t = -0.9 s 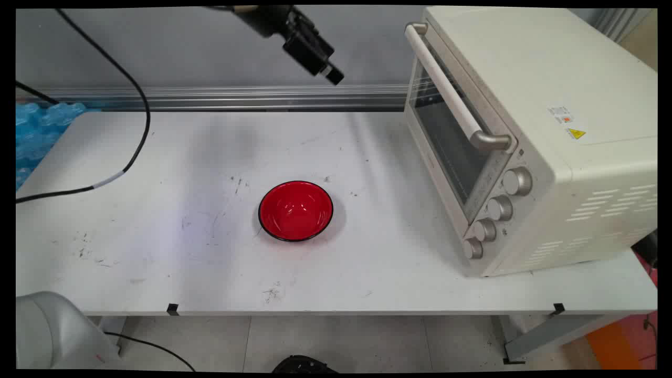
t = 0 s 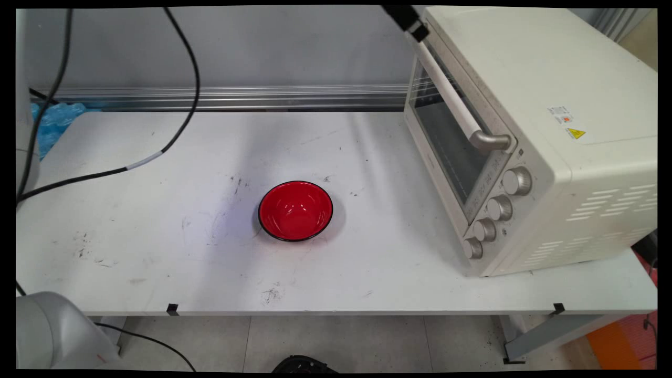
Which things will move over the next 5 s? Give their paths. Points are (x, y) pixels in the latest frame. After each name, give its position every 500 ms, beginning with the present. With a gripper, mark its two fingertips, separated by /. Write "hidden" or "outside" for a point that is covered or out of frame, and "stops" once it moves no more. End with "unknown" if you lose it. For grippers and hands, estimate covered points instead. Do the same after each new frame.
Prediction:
glass toaster oven door: (452, 126) (452, 126) (452, 126) (452, 126) (452, 126) (448, 128) (436, 132) (425, 136) (414, 142) (406, 148) (399, 155)
robot gripper: (424, 38)/(421, 35) (435, 50)/(431, 46) (445, 62)/(441, 58) (455, 75)/(450, 70) (457, 85)/(453, 80) (449, 91)/(445, 86) (427, 107)/(423, 101) (404, 124)/(401, 117) (388, 137)/(384, 131) (375, 148)/(372, 141) (363, 159)/(361, 153)

